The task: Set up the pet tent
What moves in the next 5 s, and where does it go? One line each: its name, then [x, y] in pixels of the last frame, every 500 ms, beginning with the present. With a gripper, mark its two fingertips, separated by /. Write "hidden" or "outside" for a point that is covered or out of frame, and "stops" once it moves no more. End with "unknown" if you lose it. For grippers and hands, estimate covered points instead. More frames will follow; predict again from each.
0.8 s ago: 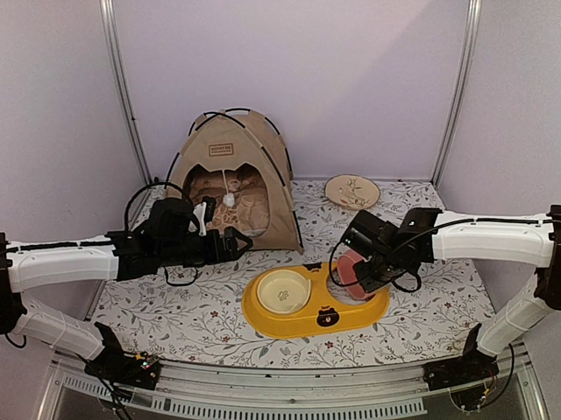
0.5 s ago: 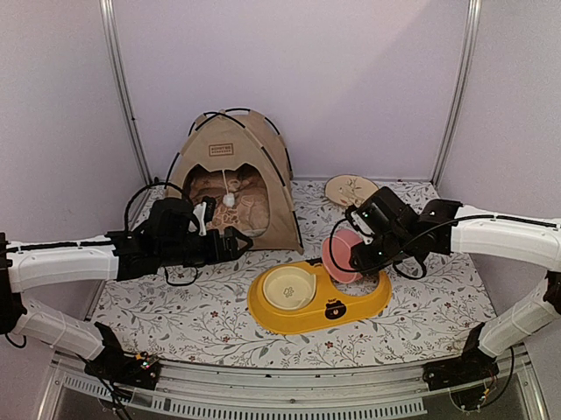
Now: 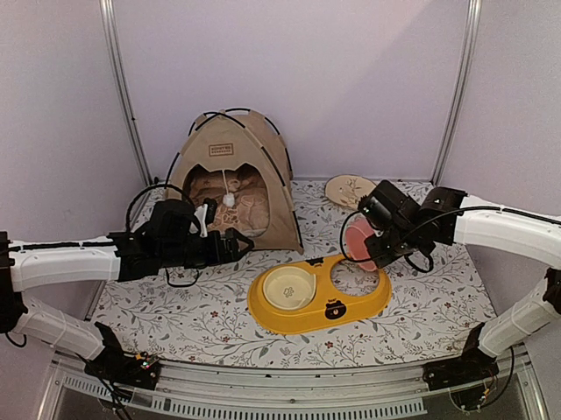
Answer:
pink pet bowl: [362, 243] [362, 251] [354, 271] stops
robot's left gripper: [226, 252]/[252, 244] [226, 252]/[253, 244] [225, 254]/[252, 246] [226, 254]/[252, 246] [222, 262]/[248, 254] [220, 266]/[246, 258] [217, 280]/[244, 272] [224, 262]/[250, 257] [182, 210]/[210, 204] [146, 224]/[174, 215] [128, 237]/[156, 229]
robot's right gripper: [373, 251]/[386, 244] [367, 258]/[379, 248] [348, 280]/[364, 266] [324, 282]/[348, 265] [328, 279]/[342, 274] [346, 282]/[357, 281] [337, 246]/[363, 245] [370, 200]/[400, 205] [425, 209]/[454, 220] [436, 224]/[464, 234] [435, 214]/[463, 220]

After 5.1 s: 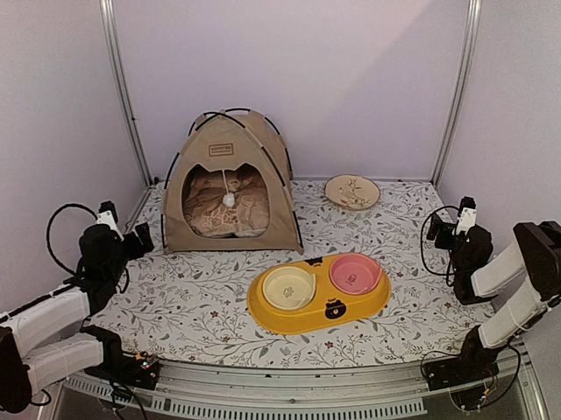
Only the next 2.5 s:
robot's left gripper: [118, 235]/[147, 225] [104, 237]/[135, 230] [124, 228]/[154, 228] [129, 212]/[159, 214] stops

